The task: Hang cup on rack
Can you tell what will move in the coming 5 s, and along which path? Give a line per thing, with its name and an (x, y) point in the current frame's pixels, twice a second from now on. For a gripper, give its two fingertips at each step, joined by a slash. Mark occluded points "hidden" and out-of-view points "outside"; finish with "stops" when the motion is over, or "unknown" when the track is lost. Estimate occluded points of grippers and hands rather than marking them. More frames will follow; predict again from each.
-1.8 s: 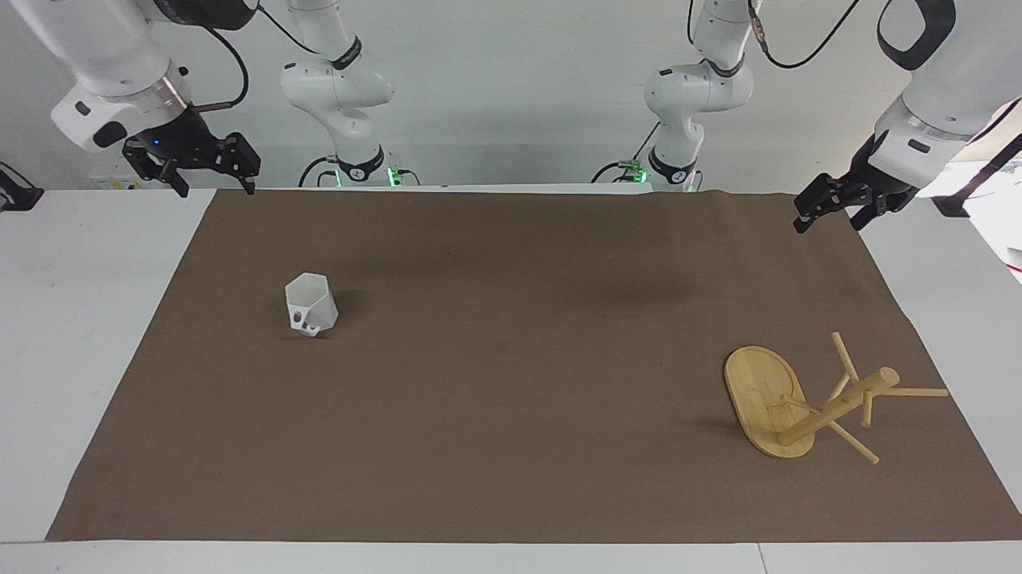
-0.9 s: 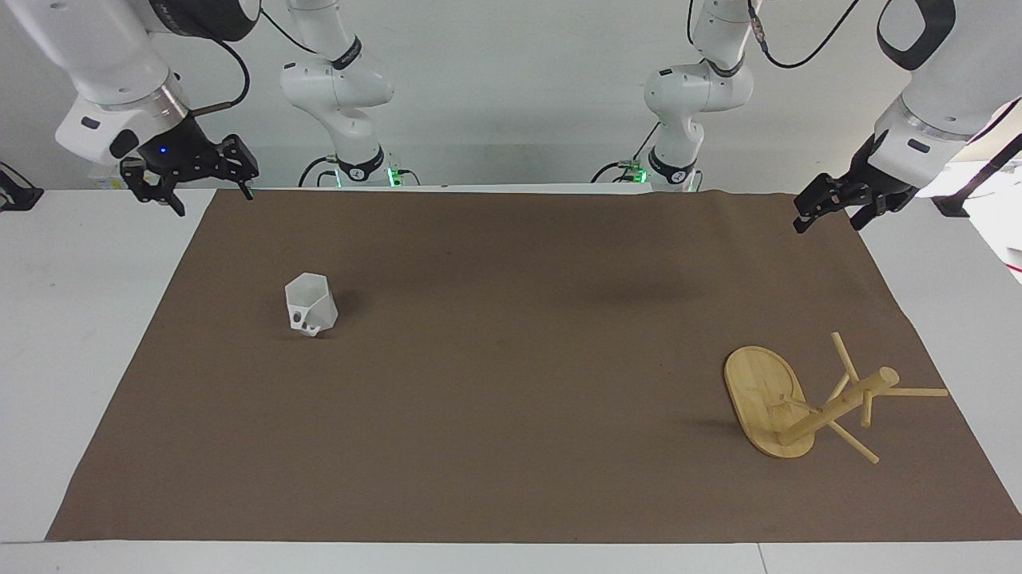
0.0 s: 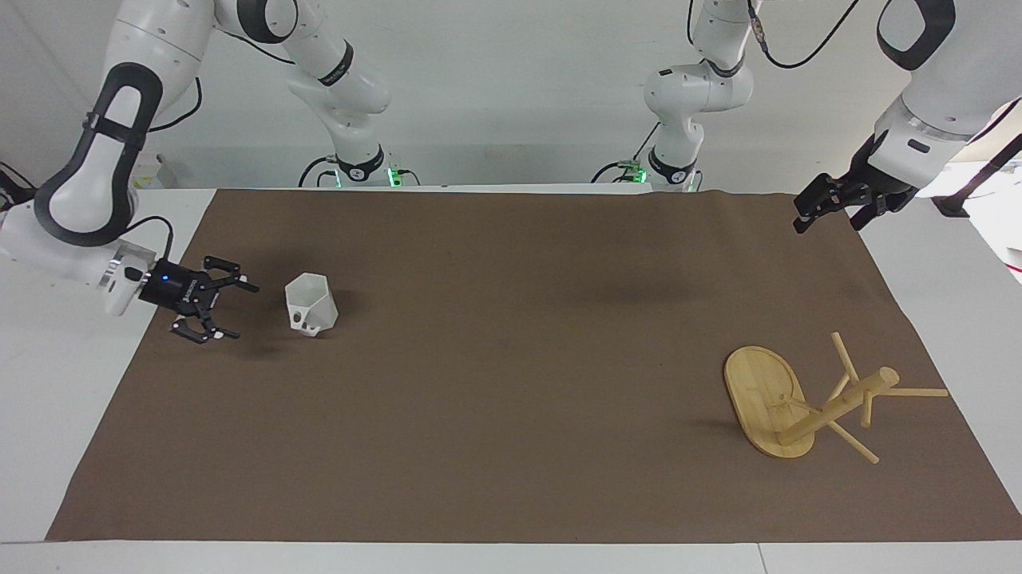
white faceted cup: (311, 305) (311, 305) (311, 305) (316, 303) (323, 301) (373, 297) (466, 280) (533, 268) (543, 269) stops
robot's left gripper: (802, 228)/(855, 224) (802, 228)/(855, 224) (802, 228)/(855, 224) (802, 228)/(855, 224) (802, 228)/(855, 224) (803, 227)/(856, 223) (797, 226)/(849, 222) (641, 233)/(693, 230) (563, 237)/(613, 235) (544, 267)/(588, 265) (559, 270)/(563, 269)
robot's right gripper: (240, 336)/(258, 294) (286, 327)/(299, 290) (300, 326)/(313, 289) (316, 325)/(326, 288) (333, 320)/(340, 290) (386, 318)/(388, 285) (503, 298)/(506, 261) (541, 293)/(544, 257) stops

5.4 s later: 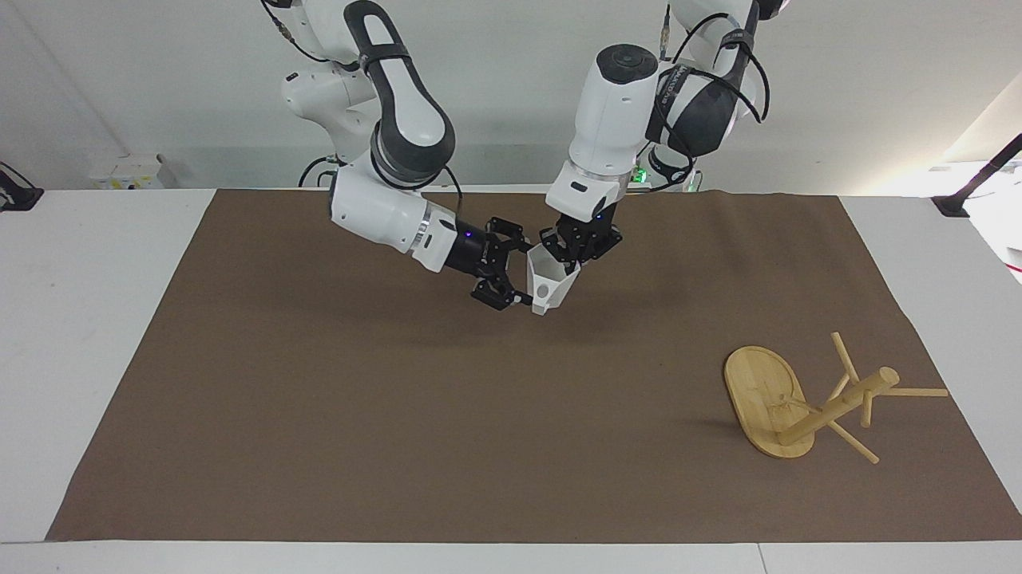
white faceted cup: (551, 277) (631, 322) (682, 361) (719, 372) (746, 386) (765, 398) (778, 401) (782, 409) stops
robot's left gripper: (571, 275)/(573, 275) (652, 318)/(654, 317) (697, 360)/(699, 359) (735, 364)/(736, 363) (756, 373)/(757, 372) (766, 386)/(767, 385) (783, 385)/(784, 384) (779, 387)/(783, 377) (761, 361)/(774, 337) (782, 323)/(811, 296) (771, 251)/(819, 241)
robot's right gripper: (535, 300)/(541, 257) (429, 306)/(433, 261) (324, 307)/(332, 263) (224, 293)/(250, 248) (163, 216)/(220, 185) (165, 193)/(227, 184) (183, 191)/(244, 184) stops

